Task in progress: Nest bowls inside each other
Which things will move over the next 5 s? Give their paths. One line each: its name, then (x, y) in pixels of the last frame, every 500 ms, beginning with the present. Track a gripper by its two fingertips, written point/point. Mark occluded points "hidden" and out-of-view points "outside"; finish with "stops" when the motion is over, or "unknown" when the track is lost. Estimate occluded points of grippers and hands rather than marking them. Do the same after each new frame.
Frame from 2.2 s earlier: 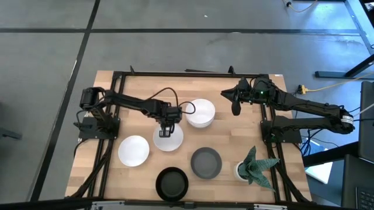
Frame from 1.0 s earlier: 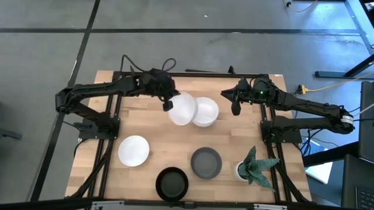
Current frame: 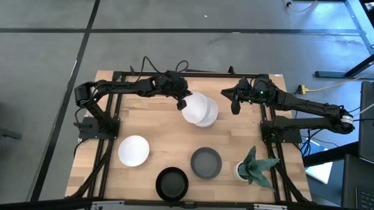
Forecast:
white bowl: (203, 112) (190, 115) (183, 117) stops
white bowl: (196, 108) (187, 112) (182, 115) stops
robot's left gripper: (192, 94)/(192, 94) (184, 99)/(184, 99) (178, 103)/(178, 103) (180, 100)/(181, 103) (183, 97)/(184, 102) (169, 107)/(168, 113) (154, 123)/(153, 128) (148, 133)/(146, 139) (146, 135)/(144, 140) (147, 136)/(145, 141) (147, 139)/(144, 143)

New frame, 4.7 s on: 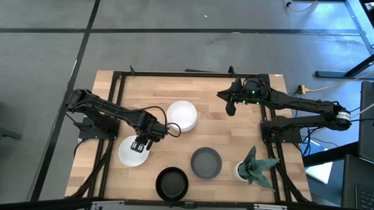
white bowl: (182, 117) (182, 117) (182, 117) (183, 115) (183, 112) (183, 111) (183, 111) (178, 115) (172, 119) stops
white bowl: (182, 116) (182, 116) (182, 116) (182, 113) (183, 110) (183, 109) (183, 109) (178, 113) (172, 117) stops
white bowl: (134, 151) (134, 151) (134, 151) (138, 152) (148, 147) (163, 131) (177, 112) (174, 111) (171, 115) stops
robot's left gripper: (147, 136)/(145, 141) (147, 138)/(145, 142) (147, 140)/(145, 144) (146, 141)/(146, 142) (146, 136)/(146, 136) (166, 117)/(166, 117) (171, 94)/(171, 94) (170, 101)/(170, 101) (165, 106)/(165, 106) (168, 102)/(170, 105) (167, 87)/(169, 91)

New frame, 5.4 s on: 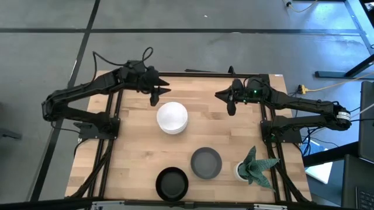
gray bowl: (206, 163) (206, 163) (206, 163) (206, 163) (206, 163) (206, 163) (206, 163) (206, 163) (206, 162) (206, 159) (198, 150)
robot's left gripper: (169, 85)/(170, 90) (171, 94)/(171, 100) (169, 101)/(169, 106) (165, 109)/(165, 115) (163, 110)/(163, 116) (162, 111)/(162, 116) stops
robot's right gripper: (215, 95)/(215, 94) (213, 112)/(213, 110) (211, 119)/(211, 117) (204, 134)/(203, 128) (199, 146)/(196, 138) (207, 145)/(207, 136) (210, 151)/(211, 143) (209, 153)/(212, 145) (209, 149)/(211, 143) (209, 146)/(210, 146) (204, 139)/(204, 139)

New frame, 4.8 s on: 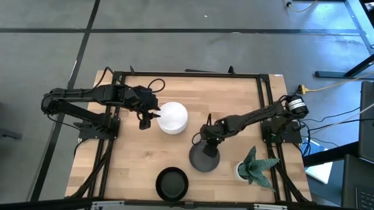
white bowl: (172, 120) (172, 120) (172, 120) (172, 120) (179, 124) (181, 126) stops
white bowl: (172, 118) (172, 118) (172, 118) (172, 118) (179, 122) (181, 124) stops
white bowl: (172, 117) (172, 117) (172, 117) (172, 117) (178, 121) (181, 122) stops
gray bowl: (205, 156) (189, 140) (180, 120) (175, 116) (179, 120) stops
robot's left gripper: (160, 110)/(160, 116) (160, 111)/(160, 116) (152, 99)/(152, 105) (138, 88)/(139, 94) (138, 88)/(139, 95) (138, 89)/(139, 95) (137, 90)/(138, 96) stops
robot's right gripper: (208, 143)/(209, 143) (193, 127)/(193, 127) (185, 104)/(185, 104) (179, 102)/(179, 102) (184, 108)/(184, 108) (183, 109)/(184, 106) (173, 112)/(175, 104) (174, 140)/(173, 131) (175, 161)/(174, 152) (179, 173)/(178, 164) (179, 175)/(178, 167)

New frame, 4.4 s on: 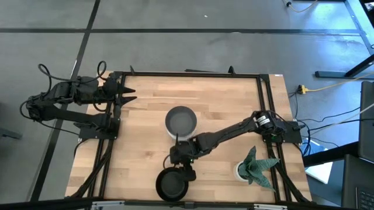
robot's right gripper: (179, 171)/(178, 163) (179, 175)/(179, 167) (179, 174)/(178, 168) (179, 173)/(179, 169) (179, 173)/(179, 169) (166, 165)/(166, 160) (158, 167)/(157, 162) (171, 173)/(170, 168) (176, 172)/(175, 167) (176, 172)/(175, 167) (173, 171)/(172, 165)

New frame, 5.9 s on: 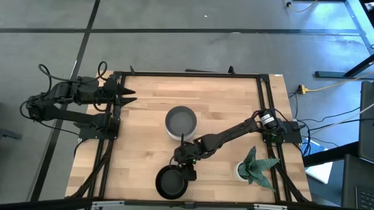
black bowl: (172, 182) (174, 182) (181, 183) (179, 177) (177, 155) (176, 129) (178, 116) (180, 110) (182, 116) stops
robot's right gripper: (180, 170)/(180, 165) (181, 171)/(181, 166) (181, 169)/(181, 168) (178, 164)/(178, 163) (165, 141)/(165, 141) (175, 113)/(175, 113) (177, 97)/(177, 97) (180, 95)/(180, 95) (180, 104)/(180, 103) (177, 106)/(178, 103) (172, 100)/(172, 94)

